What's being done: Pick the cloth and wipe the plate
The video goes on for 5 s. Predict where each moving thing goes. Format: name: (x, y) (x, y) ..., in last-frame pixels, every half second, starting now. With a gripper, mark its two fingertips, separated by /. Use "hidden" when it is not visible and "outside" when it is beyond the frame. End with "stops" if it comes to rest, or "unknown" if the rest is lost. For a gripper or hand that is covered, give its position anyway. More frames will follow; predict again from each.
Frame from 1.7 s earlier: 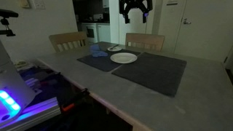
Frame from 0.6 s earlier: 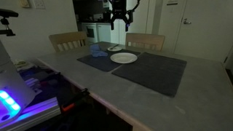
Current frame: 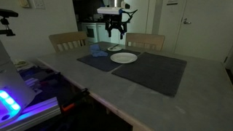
blue cloth: (98, 51) (98, 51) (98, 51) (98, 51) (98, 51) (98, 51) (98, 51) (98, 52) (97, 52) (99, 49) (106, 45)
gripper: (121, 39)/(111, 37) (119, 41)/(109, 39) (117, 40)/(107, 38) (107, 35)/(99, 34) (101, 40)/(94, 39) (99, 48)/(93, 46) (99, 52)/(94, 49) (99, 54)/(94, 50) (98, 54)/(96, 52) (99, 52)/(98, 51) (106, 45)/(106, 45)

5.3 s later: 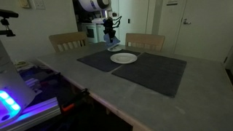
blue cloth: (111, 41) (120, 40) (125, 43) (128, 46) (128, 51) (128, 56) (124, 56) stops
gripper: (112, 42)/(111, 42) (121, 42)/(120, 42) (129, 46)/(128, 46) (129, 46)/(128, 46) (128, 52)/(127, 52) (129, 59)/(128, 59) (123, 60)/(122, 59) (121, 58)/(121, 58) (125, 57)/(124, 56) (132, 58)/(131, 58) (122, 58)/(121, 58)

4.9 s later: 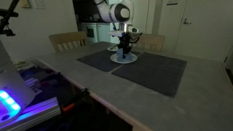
blue cloth: (124, 55) (118, 54) (124, 56) (127, 56) (125, 55) (118, 55) (123, 57) (126, 56) (119, 53) (112, 46) (102, 46)
gripper: (124, 59)/(123, 58) (117, 57)/(116, 57) (124, 60)/(123, 60) (131, 60)/(130, 60) (125, 58)/(124, 57) (117, 59)/(116, 58) (123, 62)/(122, 61) (127, 60)/(126, 59) (118, 56)/(117, 55) (113, 47)/(112, 47) (102, 47)/(101, 47)

